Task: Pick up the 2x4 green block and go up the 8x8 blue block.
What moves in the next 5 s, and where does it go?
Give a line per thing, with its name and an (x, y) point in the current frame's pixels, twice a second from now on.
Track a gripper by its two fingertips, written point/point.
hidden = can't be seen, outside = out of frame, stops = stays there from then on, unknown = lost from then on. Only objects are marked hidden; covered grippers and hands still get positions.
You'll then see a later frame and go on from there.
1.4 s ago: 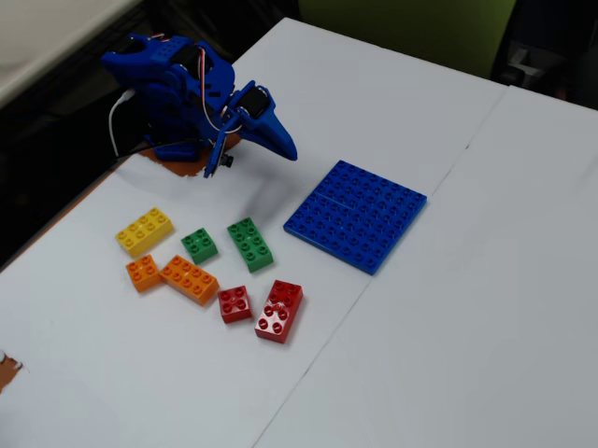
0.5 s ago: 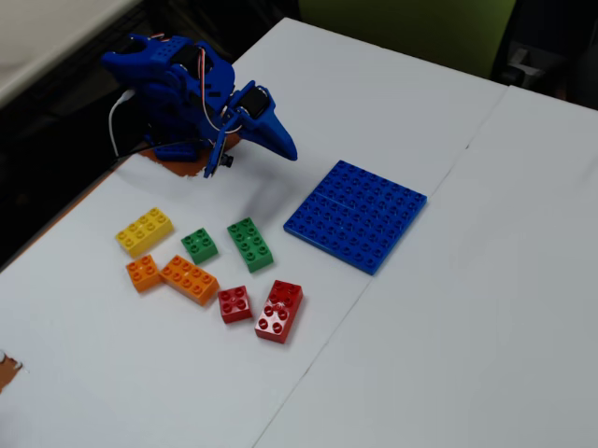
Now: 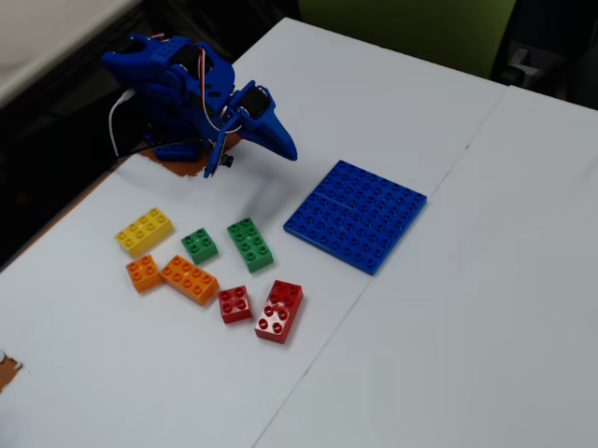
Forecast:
green 2x4 block: (249, 245) (249, 245) (249, 245) (249, 245) (249, 245) (249, 245) (249, 245) (250, 245) (256, 188) (311, 171) (346, 161)
gripper: (295, 170)/(295, 170) (291, 173)/(291, 173) (274, 180)/(280, 175) (253, 183)/(270, 172) (229, 227)/(253, 214) (232, 255)/(263, 239) (239, 262)/(269, 246) (242, 263)/(261, 254) (247, 207)/(266, 196) (316, 175)/(331, 161) (351, 180)/(366, 165)

